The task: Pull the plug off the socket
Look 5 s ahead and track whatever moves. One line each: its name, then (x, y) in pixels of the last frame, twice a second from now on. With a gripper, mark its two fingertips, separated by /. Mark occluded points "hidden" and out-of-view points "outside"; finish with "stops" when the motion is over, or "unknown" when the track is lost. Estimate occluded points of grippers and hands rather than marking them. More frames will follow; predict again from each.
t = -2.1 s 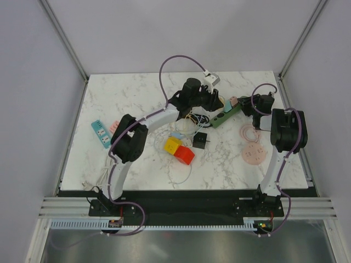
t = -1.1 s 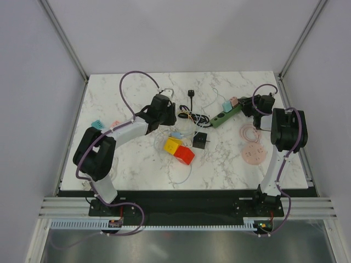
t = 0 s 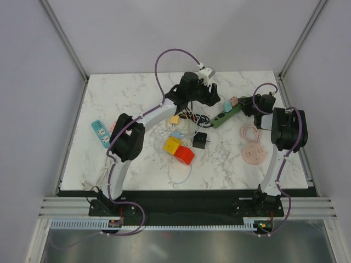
teal charger plug: (227, 106) (227, 106) (227, 106) (227, 106) (225, 107) (218, 96) (202, 90) hidden hidden hidden (160, 105)
robot's left gripper: (210, 94)/(219, 99) (213, 100)/(223, 107) (218, 103)/(228, 107) (225, 106)/(230, 107) (224, 108)/(227, 109) (218, 95)/(221, 97) (189, 89)/(194, 90) (158, 102)/(162, 99) (156, 113)/(163, 105) (157, 102)/(172, 94) (196, 88)/(211, 92)

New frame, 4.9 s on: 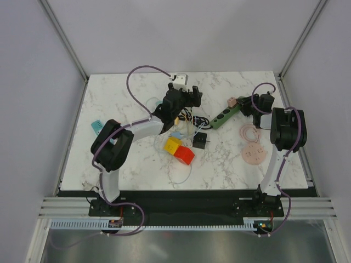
yellow charger plug: (174, 120) hidden hidden hidden hidden (172, 117) hidden hidden hidden (166, 125) (166, 125)
pinkish-brown charger plug: (232, 102) (232, 102) (232, 102) (232, 102) (231, 102) (229, 102) (225, 103) (222, 104) (223, 103) (224, 91) (205, 92)
green power strip: (228, 113) (228, 113) (228, 113) (228, 113) (228, 113) (226, 114) (222, 115) (220, 116) (221, 116) (229, 114) (234, 111)
robot's left gripper: (186, 91)/(202, 93) (217, 95)/(229, 100) (224, 102)/(235, 105) (227, 105)/(235, 105) (232, 102)/(235, 102) (228, 104)/(230, 104) (222, 105)/(225, 106) (221, 105)/(224, 106) (222, 105)/(225, 106) (225, 93)/(229, 94) (216, 89)/(219, 90)
robot's right gripper: (236, 100)/(238, 105) (236, 100)/(238, 105) (236, 100)/(238, 105) (235, 100)/(237, 104) (236, 100)/(237, 104) (232, 101)/(234, 105) (227, 102)/(229, 106) (226, 102)/(228, 106) (227, 102)/(229, 106) (238, 101)/(239, 106) (243, 100)/(245, 104)

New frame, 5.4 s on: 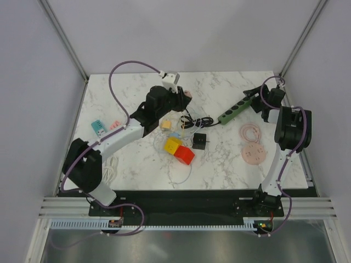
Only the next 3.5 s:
pinkish-brown charger plug: (187, 95) hidden hidden hidden hidden (154, 128) stops
robot's left gripper: (186, 98)/(191, 99) (157, 129)/(162, 128) (151, 135)/(156, 135) (148, 133)/(162, 132) (145, 125)/(162, 123) (145, 136)/(161, 135) (150, 156)/(160, 156) (157, 168)/(163, 169)
robot's right gripper: (245, 93)/(250, 103) (254, 95)/(265, 106) (240, 93)/(254, 102) (232, 95)/(245, 103) (225, 94)/(239, 100) (209, 113)/(225, 117) (218, 141)/(232, 145) (221, 149)/(230, 154)

